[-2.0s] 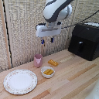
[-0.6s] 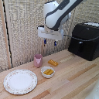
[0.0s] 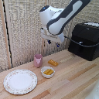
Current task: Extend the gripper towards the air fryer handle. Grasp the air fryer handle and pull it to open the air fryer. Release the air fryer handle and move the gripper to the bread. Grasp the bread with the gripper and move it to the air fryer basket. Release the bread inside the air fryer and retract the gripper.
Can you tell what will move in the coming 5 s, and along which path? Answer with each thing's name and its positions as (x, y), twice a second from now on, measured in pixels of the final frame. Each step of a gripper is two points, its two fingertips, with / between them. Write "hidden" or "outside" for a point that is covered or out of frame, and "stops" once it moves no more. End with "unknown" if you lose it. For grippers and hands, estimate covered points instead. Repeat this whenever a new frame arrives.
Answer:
black air fryer basket: (85, 46) (85, 46) (85, 46) (85, 46) (85, 46) (85, 46) (85, 46) (85, 46) (85, 46) (84, 47) (83, 47)
gripper: (58, 46)/(51, 44) (61, 45)/(54, 42) (68, 43)/(61, 41) (73, 43)/(67, 41) (78, 44)/(72, 42) (80, 47)/(75, 44) (83, 47)/(77, 44) (83, 48)/(78, 46) (82, 48)/(79, 47) (80, 49)/(77, 48) (78, 49)/(75, 48)

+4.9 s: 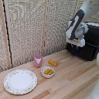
black air fryer basket: (83, 47) (82, 48) (81, 48) (81, 49) (80, 49) (79, 50) (78, 51) (78, 51) (77, 52) (77, 52) (77, 52)
gripper: (78, 49)/(75, 48) (78, 49)/(75, 48) (77, 49)/(74, 48) (76, 51)/(73, 49) (74, 51)/(71, 50) (73, 52)/(70, 51) (73, 52)/(70, 51) (72, 54)/(70, 53) (72, 55)/(69, 53) (71, 54)/(66, 51) (69, 49)/(62, 46)

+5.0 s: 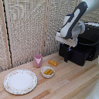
gripper: (69, 49)/(62, 46) (62, 47)/(55, 45) (61, 47)/(53, 47) (62, 46)/(53, 48) (61, 45)/(53, 47) (63, 47)/(56, 50) (59, 53)/(53, 55) (57, 57)/(52, 60) (59, 60)/(53, 63) (58, 62)/(53, 64) (59, 63)/(54, 66)

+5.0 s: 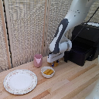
golden bread loaf: (53, 63) (53, 63) (52, 53) (54, 46) (57, 39) (61, 36) (68, 38) (72, 39) (73, 41) (74, 44) (74, 46)
gripper: (59, 63)/(54, 66) (58, 63)/(54, 65) (57, 54)/(52, 55) (59, 43)/(54, 44) (60, 40)/(54, 40) (63, 39)/(58, 38) (71, 40)/(65, 38) (73, 42)/(69, 40) (76, 43)/(72, 42) (77, 47)/(73, 45) (76, 50)/(72, 49)

